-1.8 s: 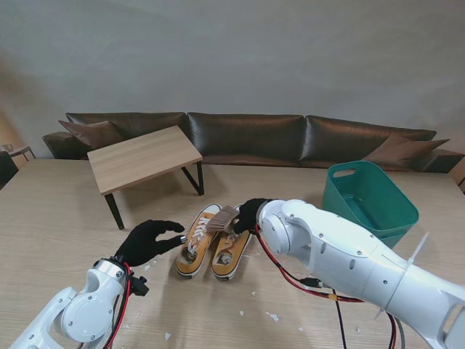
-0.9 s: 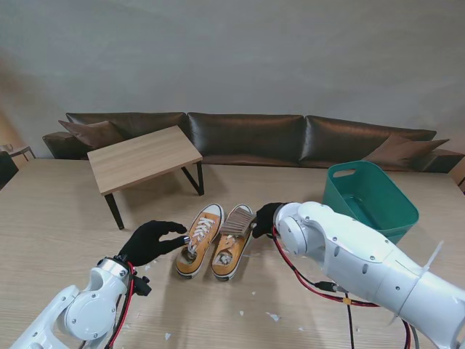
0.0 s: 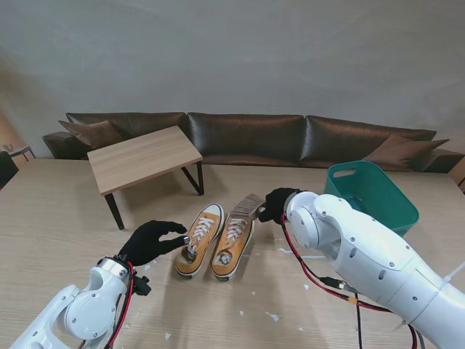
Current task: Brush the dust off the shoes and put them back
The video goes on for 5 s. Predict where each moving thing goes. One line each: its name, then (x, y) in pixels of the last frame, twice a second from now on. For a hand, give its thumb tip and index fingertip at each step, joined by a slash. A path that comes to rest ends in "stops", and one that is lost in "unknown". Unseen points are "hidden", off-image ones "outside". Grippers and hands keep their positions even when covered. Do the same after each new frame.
brown hand brush: (259, 211) (248, 222) (261, 224) (272, 218) (282, 208) (292, 224) (302, 235) (305, 240) (305, 246) stops
right hand: (261, 217)/(262, 206) (248, 230)/(249, 218) (263, 231)/(263, 219) (273, 226)/(274, 213) (279, 216)/(283, 205) (288, 233)/(292, 223) (295, 242)/(300, 231) (298, 246)/(304, 234) (300, 248)/(307, 237) (296, 241)/(308, 229) (286, 232)/(300, 224)

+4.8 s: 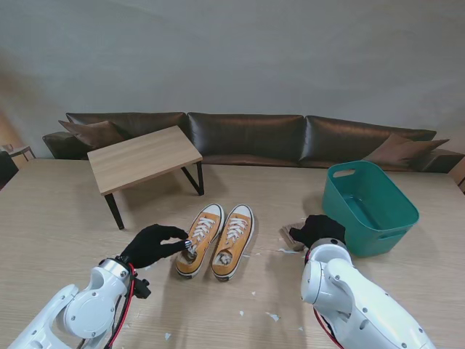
yellow canvas sneaker: (201, 241) (201, 241) (201, 241) (201, 241) (201, 241) (201, 241) (200, 241) (200, 246) (202, 238) (206, 220) (213, 216)
left hand: (190, 244)/(187, 236) (191, 244)/(187, 237) (191, 245)/(187, 237) (185, 253)/(187, 240) (177, 267)/(188, 250) (177, 278)/(190, 260) (182, 278)/(193, 260) (182, 281)/(194, 262) (195, 262)/(199, 236) (201, 234)/(201, 206) (206, 228)/(209, 196)
right hand: (290, 230)/(306, 222) (279, 234)/(291, 227) (271, 237)/(280, 231) (273, 237)/(280, 232) (273, 236)/(280, 232) (273, 237)/(280, 233) (273, 238)/(280, 233) (270, 238)/(277, 233) (253, 233)/(257, 210) (234, 238)/(237, 196) (219, 237)/(221, 190)

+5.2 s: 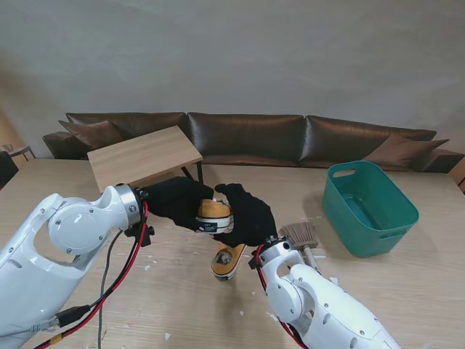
yellow canvas sneaker: (216, 217) (216, 209) (217, 202) (220, 196) (221, 194) (220, 200) (219, 205) (216, 207) (202, 217) (190, 230) (188, 242)
left hand: (208, 228)/(213, 195) (207, 212)/(215, 183) (206, 207)/(214, 179) (207, 219)/(208, 186) (212, 226)/(209, 189) (220, 227)/(213, 196) (223, 231)/(215, 202) (215, 227)/(209, 202) (202, 231)/(195, 208) (195, 239)/(185, 219) (195, 246)/(183, 229)
right hand: (214, 236)/(216, 188) (208, 227)/(217, 192) (205, 219)/(220, 189) (207, 209)/(226, 179) (207, 202)/(230, 173) (206, 199)/(230, 173) (208, 196)/(230, 172) (214, 192)/(235, 164) (223, 186)/(238, 159) (234, 190)/(243, 167) (245, 207)/(250, 185)

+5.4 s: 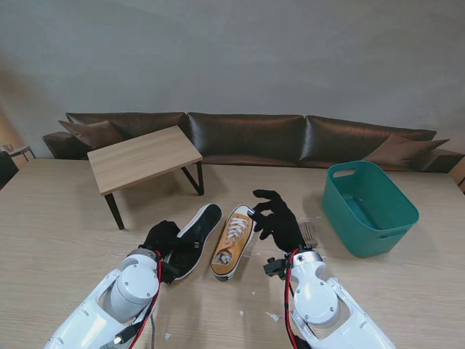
yellow canvas sneaker: (189, 244) (187, 246) (184, 245) (182, 244) (185, 243) (183, 242) (182, 242) (180, 242) (179, 242) (176, 242) (175, 243)
left hand: (198, 245)/(184, 230) (195, 246)/(182, 233) (190, 246)/(179, 232) (187, 243)/(177, 230) (189, 245)/(182, 214) (186, 244)/(187, 209) (185, 242)/(186, 214) (183, 240)/(186, 218) (181, 238)/(185, 222) (176, 237)/(181, 220) (173, 235)/(179, 216)

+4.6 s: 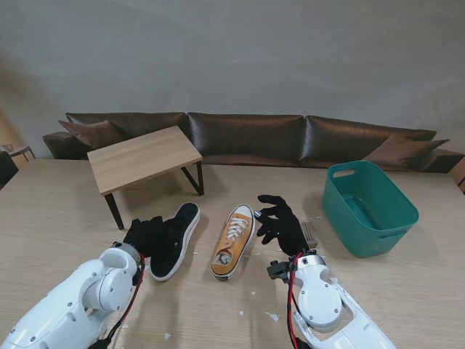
left hand: (175, 236)/(181, 220) (173, 234)/(178, 215) (168, 234)/(177, 213) (170, 236)/(177, 210) (174, 239)/(179, 201) (181, 239)/(185, 209) (182, 243)/(185, 214) (180, 245)/(183, 217) (180, 246)/(183, 218) (181, 247)/(183, 219) (182, 249)/(185, 222)
right hand: (256, 213)/(259, 197) (256, 214)/(258, 198) (256, 214)/(258, 198) (256, 214)/(258, 199) (255, 214)/(257, 199) (245, 229)/(246, 212) (234, 258)/(233, 238) (228, 270)/(227, 248) (222, 276)/(223, 258) (219, 274)/(220, 254) (219, 260)/(222, 244)

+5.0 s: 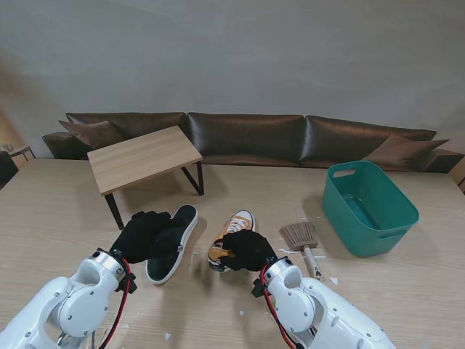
yellow canvas sneaker: (232, 241) (226, 233) (223, 223) (222, 224) (223, 225) (222, 228) (219, 225) (226, 222) (226, 228) (226, 233) (232, 244)
left hand: (182, 249)/(185, 222) (191, 259)/(201, 229) (211, 252)/(204, 213) (221, 245)/(211, 212) (229, 243)/(216, 214) (232, 236)/(217, 212) (227, 228)/(211, 203) (233, 222)/(216, 198) (225, 214)/(214, 191) (216, 205)/(212, 183) (197, 206)/(195, 178)
right hand: (219, 260)/(222, 244) (218, 235)/(224, 222) (217, 216)/(225, 206) (217, 210)/(223, 202) (222, 200)/(227, 194) (232, 191)/(229, 186) (236, 217)/(235, 193) (219, 239)/(231, 209) (218, 240)/(232, 216) (217, 241)/(232, 223) (222, 247)/(238, 232)

